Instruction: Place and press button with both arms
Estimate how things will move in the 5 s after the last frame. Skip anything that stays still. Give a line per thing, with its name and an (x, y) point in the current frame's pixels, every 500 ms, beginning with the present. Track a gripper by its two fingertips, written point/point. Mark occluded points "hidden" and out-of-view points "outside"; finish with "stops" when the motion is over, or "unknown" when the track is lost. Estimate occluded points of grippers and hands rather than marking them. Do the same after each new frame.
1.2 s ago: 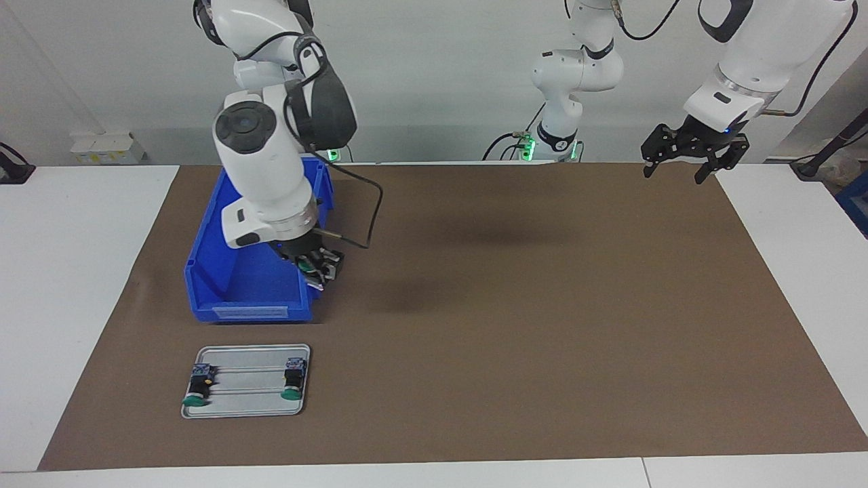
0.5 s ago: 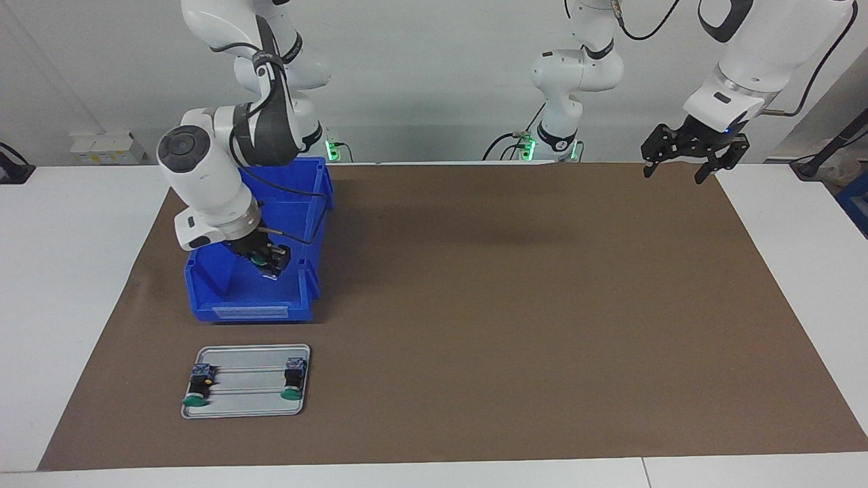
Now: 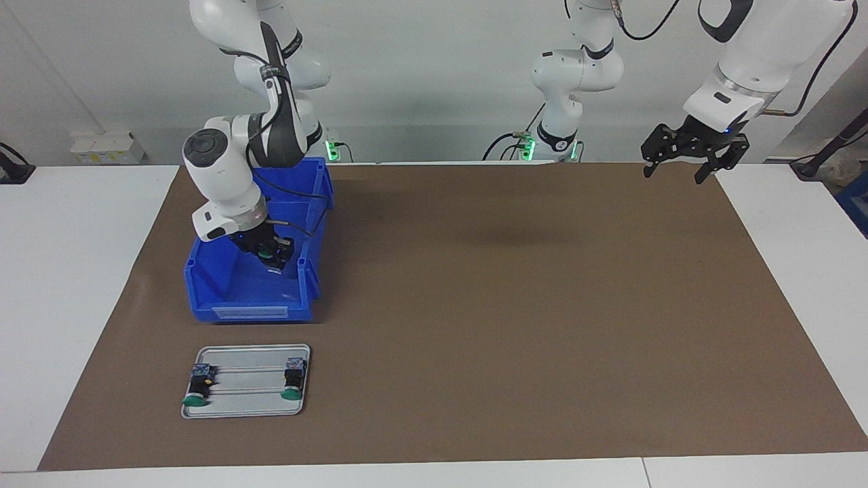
robot's right gripper: (267, 262)/(284, 265) (256, 268)/(272, 271) (255, 271)/(277, 274) (235, 262)/(269, 268) (190, 233)/(230, 240) (160, 182)/(208, 187) (130, 145)/(180, 149) (133, 161)/(181, 165) (157, 173)/(204, 176) (162, 183)/(210, 187) (159, 183)/(208, 185)

